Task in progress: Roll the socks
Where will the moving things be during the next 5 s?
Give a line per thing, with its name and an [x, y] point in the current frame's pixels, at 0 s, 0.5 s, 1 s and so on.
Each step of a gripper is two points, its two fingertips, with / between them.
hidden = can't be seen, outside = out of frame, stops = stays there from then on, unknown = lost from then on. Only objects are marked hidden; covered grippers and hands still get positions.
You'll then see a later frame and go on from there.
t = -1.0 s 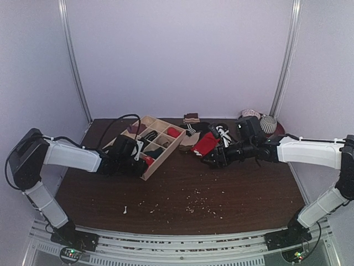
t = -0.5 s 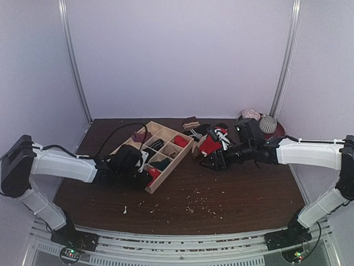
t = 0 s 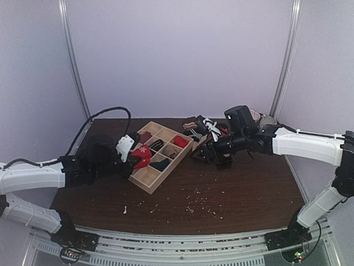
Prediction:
red snowflake sock roll: [141, 156] [150, 170] [152, 176] [151, 177] [150, 178] [149, 178] [150, 170] [150, 163] [147, 163] hidden hidden
left gripper: [142, 158]/[138, 163] [151, 173]/[147, 177] [152, 177]/[148, 181] [152, 178]/[148, 182] [151, 179]/[147, 182] [150, 178]/[147, 181] [130, 146]/[139, 164] [125, 139]/[119, 148] [125, 140]/[119, 149] [125, 143]/[119, 150] [124, 144]/[119, 151]
right gripper: [190, 156]/[202, 162] [175, 154]/[179, 172] [153, 161]/[160, 177] [152, 165]/[154, 180] [151, 167]/[152, 179] [152, 169]/[151, 177] [155, 162]/[153, 167] [155, 159]/[153, 163] [151, 165]/[153, 168] [150, 174]/[153, 178] [149, 179]/[152, 184]

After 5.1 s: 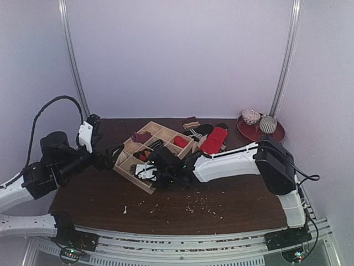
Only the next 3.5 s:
right gripper: [148, 180]/[152, 184] [146, 178]/[149, 183] [144, 177]/[147, 182] [143, 177]/[146, 182] [146, 175]/[150, 181] [148, 173]/[152, 176] [152, 175]/[156, 178] [155, 176]/[158, 179]

